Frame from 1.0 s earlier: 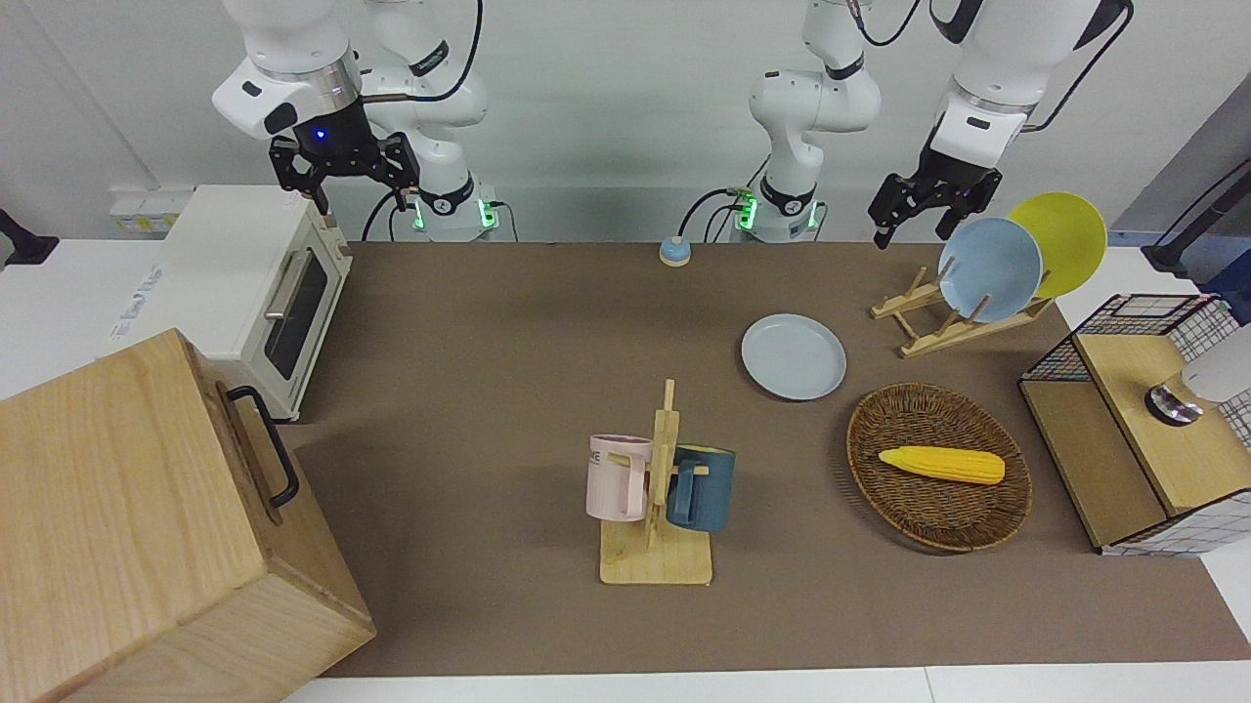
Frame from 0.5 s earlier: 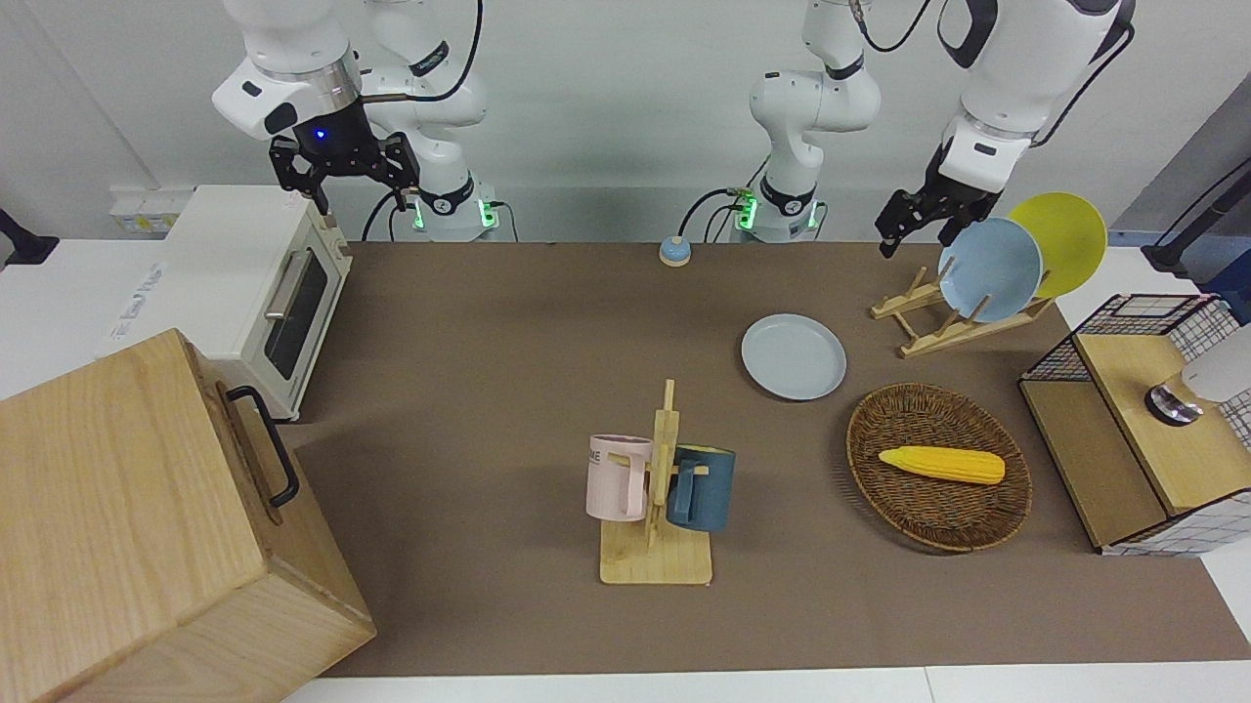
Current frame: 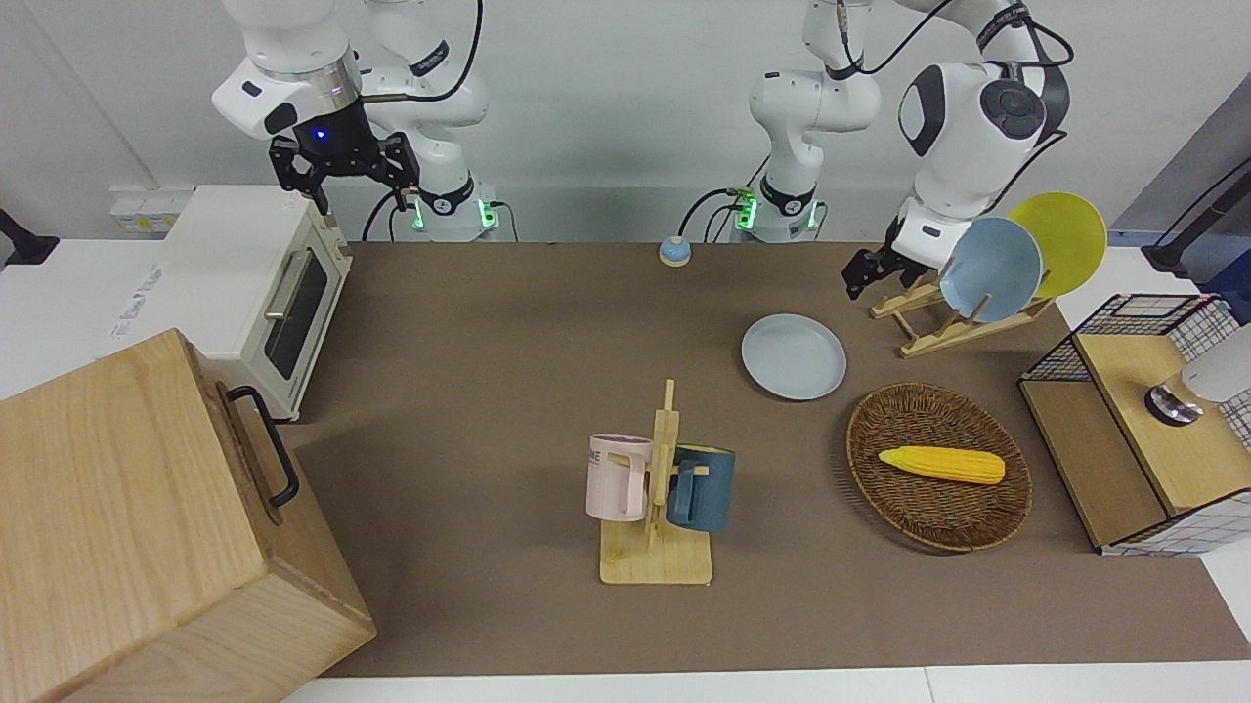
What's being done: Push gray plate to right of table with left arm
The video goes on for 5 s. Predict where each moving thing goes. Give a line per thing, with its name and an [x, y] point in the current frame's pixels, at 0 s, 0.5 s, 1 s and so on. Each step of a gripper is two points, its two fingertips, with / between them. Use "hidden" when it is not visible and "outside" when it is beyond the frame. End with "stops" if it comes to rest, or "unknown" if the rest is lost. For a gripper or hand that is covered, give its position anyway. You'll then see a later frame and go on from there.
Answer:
gray plate: [794, 357] [794, 357] [794, 357] [794, 357] [792, 357] [777, 356] [737, 357] [684, 365] [627, 363] [581, 365] [557, 365]
right gripper: [852, 299]/[903, 289] [836, 321]/[880, 313] [821, 336]/[862, 328] [820, 342]/[844, 338] [819, 348]/[827, 346] [816, 348]/[822, 348] [776, 350]/[782, 350] [723, 355]/[729, 355] [668, 351]/[674, 351] [624, 351]/[630, 351] [598, 353]/[604, 353]

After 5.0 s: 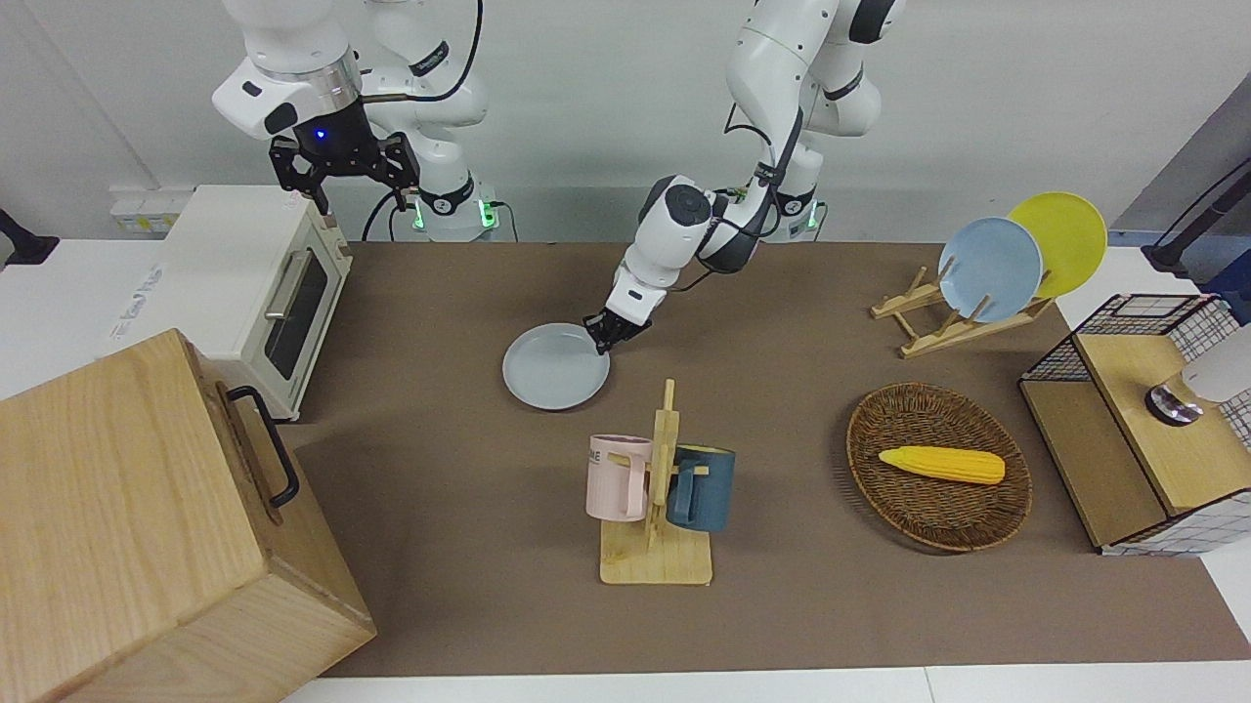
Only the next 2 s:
right gripper: [598, 353]/[604, 353] [576, 348]/[584, 348] [610, 346]/[651, 340] [730, 333]/[784, 329] [829, 282]/[888, 276]

